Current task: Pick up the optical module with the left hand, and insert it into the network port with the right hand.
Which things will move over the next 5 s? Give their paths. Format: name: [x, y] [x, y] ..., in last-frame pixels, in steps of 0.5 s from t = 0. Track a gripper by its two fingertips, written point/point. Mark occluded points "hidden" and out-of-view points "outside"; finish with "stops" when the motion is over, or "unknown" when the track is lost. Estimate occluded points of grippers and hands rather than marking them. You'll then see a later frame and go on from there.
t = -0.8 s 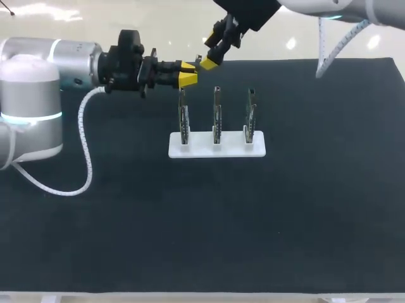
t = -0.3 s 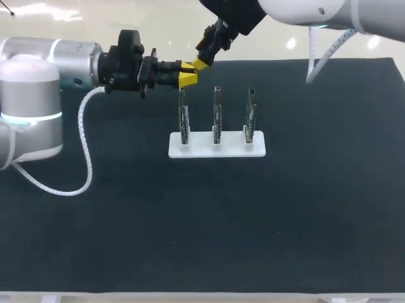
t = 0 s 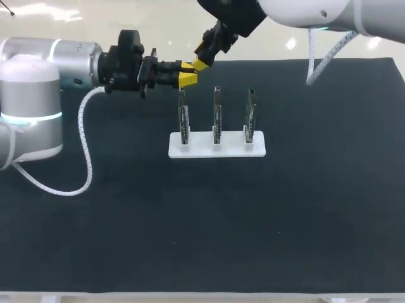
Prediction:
small metal optical module: [196, 68] [196, 68] [196, 68] [197, 67] [197, 65] [200, 65] [216, 69] [236, 74] [248, 78] [251, 80] [253, 81]
robot's left gripper: [198, 69]/[196, 80] [198, 69]/[196, 80] [199, 62]/[195, 87] [181, 59]/[177, 85] [152, 59]/[145, 85] [141, 57]/[133, 83] stops
robot's right gripper: [197, 67]/[200, 56] [197, 63]/[198, 59] [196, 63]/[197, 59] [198, 61]/[199, 57] [198, 59]/[199, 55] [198, 57]/[199, 53] [216, 62]/[216, 58] [236, 67]/[236, 63] [252, 72]/[252, 68] [254, 74]/[254, 70] [254, 75]/[254, 71]

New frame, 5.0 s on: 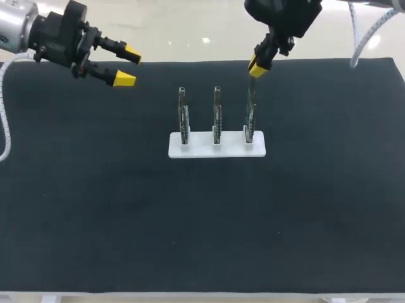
small metal optical module: [253, 81] [254, 82] [254, 83] [253, 84] [253, 84] [253, 84] [253, 84] [252, 90] [251, 96] stops
robot's right gripper: [254, 75]/[254, 71] [255, 74]/[254, 70] [255, 75]/[255, 71] [254, 77]/[253, 73] [255, 77]/[253, 63] [254, 72]/[254, 67] [255, 72]/[255, 71] [253, 79]/[253, 79] [252, 86]/[252, 85] stops

